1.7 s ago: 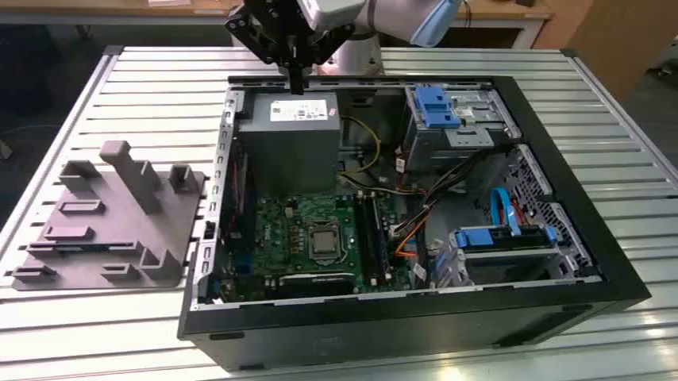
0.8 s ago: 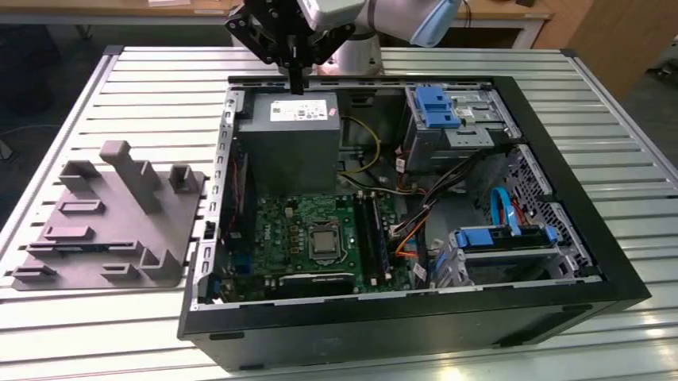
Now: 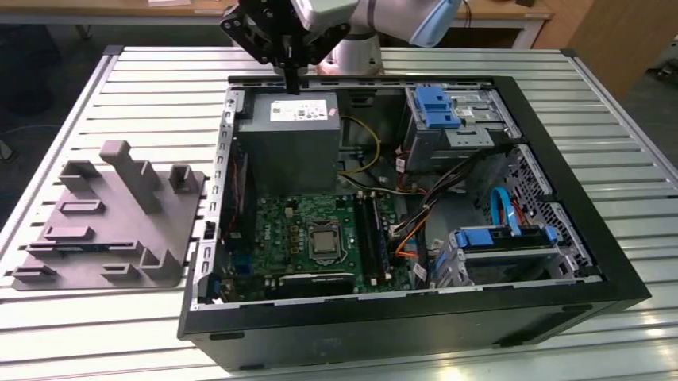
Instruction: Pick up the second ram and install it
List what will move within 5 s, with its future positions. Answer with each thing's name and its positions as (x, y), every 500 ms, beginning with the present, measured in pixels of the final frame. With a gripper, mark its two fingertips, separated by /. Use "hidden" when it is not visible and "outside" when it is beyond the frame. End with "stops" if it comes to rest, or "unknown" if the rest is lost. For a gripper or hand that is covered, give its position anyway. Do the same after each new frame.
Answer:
gripper: (295, 99)/(295, 99) (286, 99)/(286, 99) (276, 100)/(276, 100) (267, 100)/(267, 100) (257, 100)/(257, 100) (246, 100)/(246, 100) (235, 101)/(234, 101) (224, 101)/(224, 101) (214, 102)/(213, 102) (204, 103)/(204, 103) (198, 106)/(198, 106)

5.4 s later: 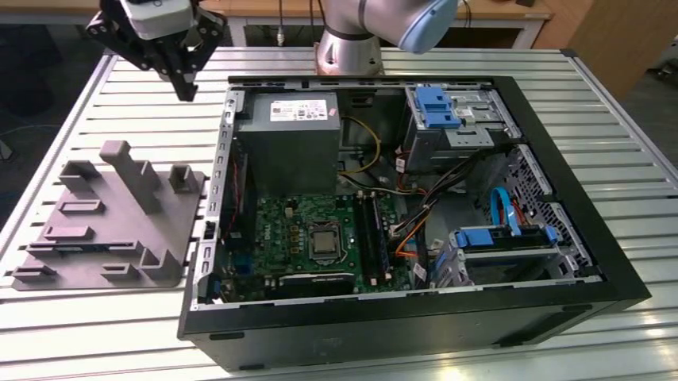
gripper: (191, 107)/(191, 107) (180, 109)/(180, 109) (166, 110)/(166, 110) (151, 111)/(151, 111) (137, 113)/(137, 113) (125, 114)/(125, 114) (111, 116)/(110, 116) (99, 118)/(98, 118) (91, 120)/(91, 120) (86, 122)/(86, 122) (81, 127)/(81, 127)

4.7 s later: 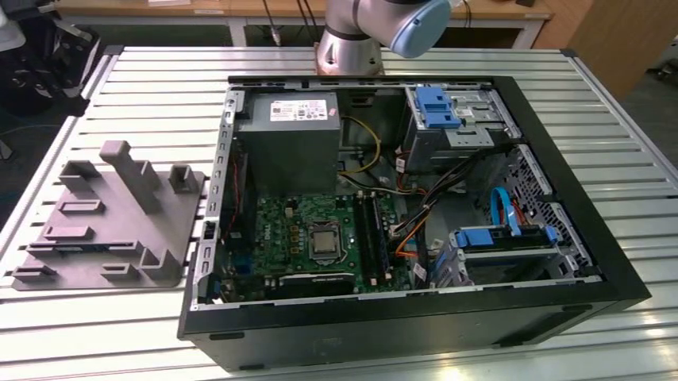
gripper: (84, 123)/(84, 123) (79, 130)/(79, 130) (75, 136)/(74, 136) (69, 140)/(69, 140) (63, 146)/(63, 146) (57, 152)/(57, 152) (52, 158)/(52, 158) (48, 165)/(47, 165) (44, 172)/(44, 172) (44, 180)/(44, 180) (46, 188)/(46, 188)

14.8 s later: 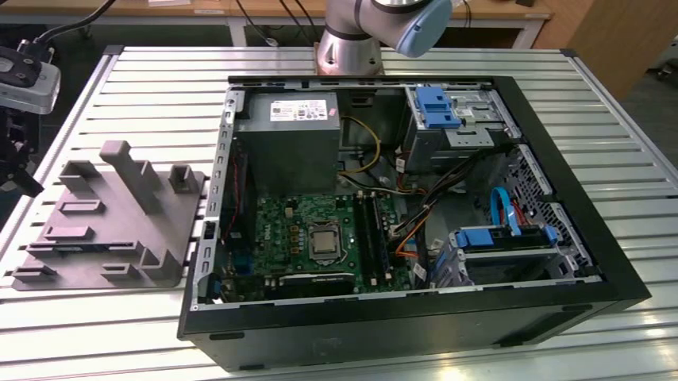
gripper: (41, 203)/(41, 203) (42, 204)/(42, 204) (42, 205)/(42, 205) (42, 206)/(42, 206) (43, 208)/(43, 208) (44, 210)/(44, 210) (45, 211)/(45, 211) (45, 212)/(45, 212) stops

